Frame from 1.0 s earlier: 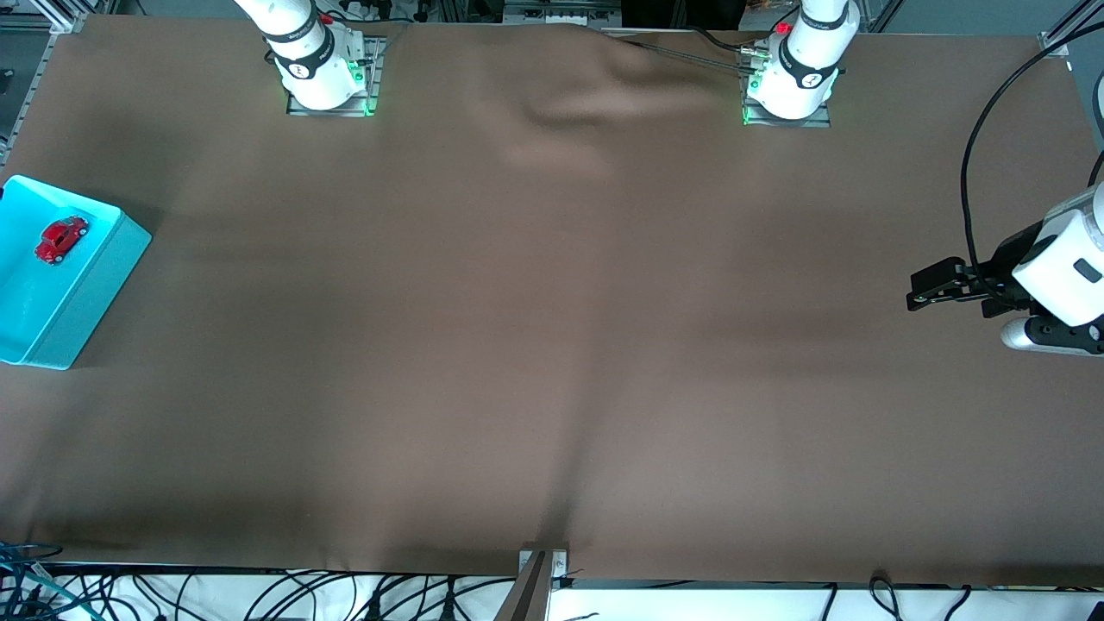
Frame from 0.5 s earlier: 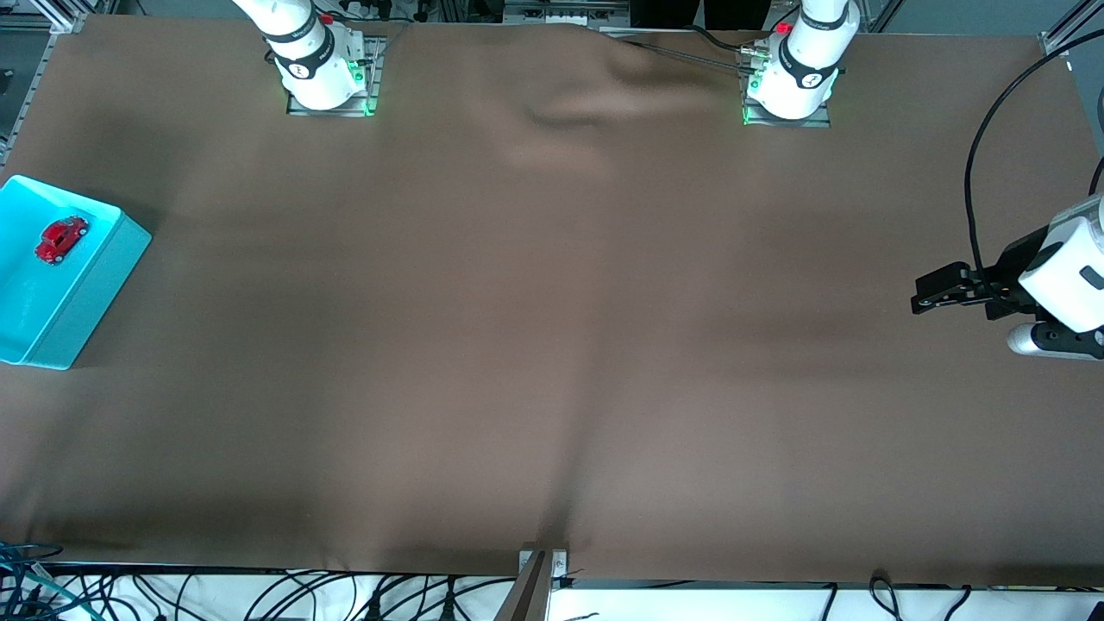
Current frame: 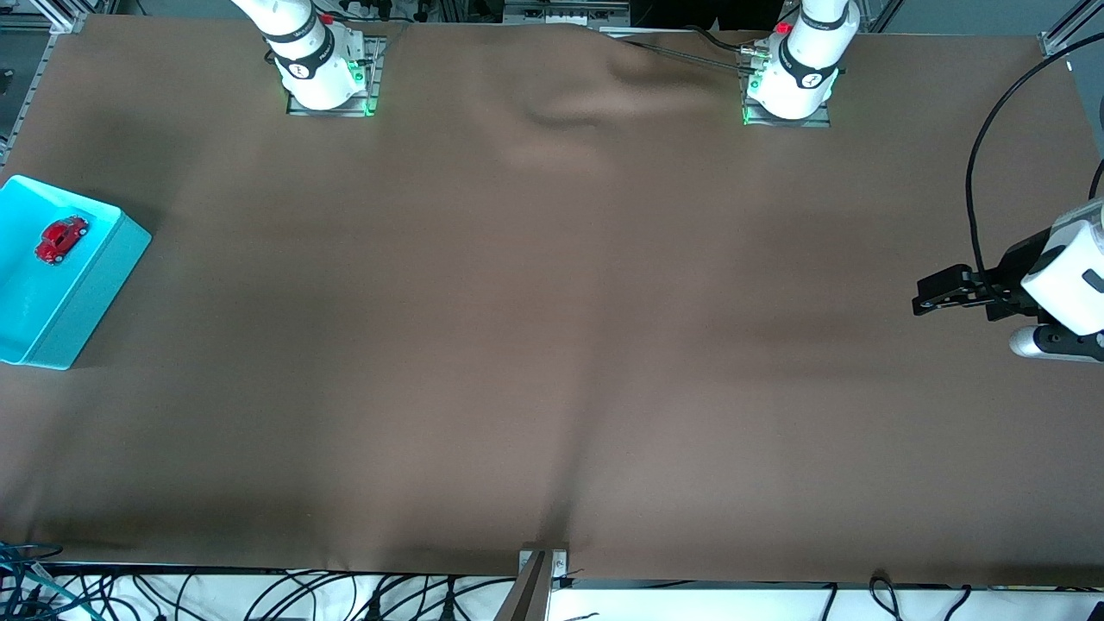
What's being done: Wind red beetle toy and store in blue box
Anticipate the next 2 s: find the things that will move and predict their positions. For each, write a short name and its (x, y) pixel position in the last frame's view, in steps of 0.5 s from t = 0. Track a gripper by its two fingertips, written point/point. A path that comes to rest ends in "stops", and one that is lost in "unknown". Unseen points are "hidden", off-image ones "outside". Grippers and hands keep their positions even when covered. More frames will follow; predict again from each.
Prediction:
robot's right gripper: outside outside (4, 146)/(73, 145) (68, 158)/(138, 154) (82, 181)/(155, 174)

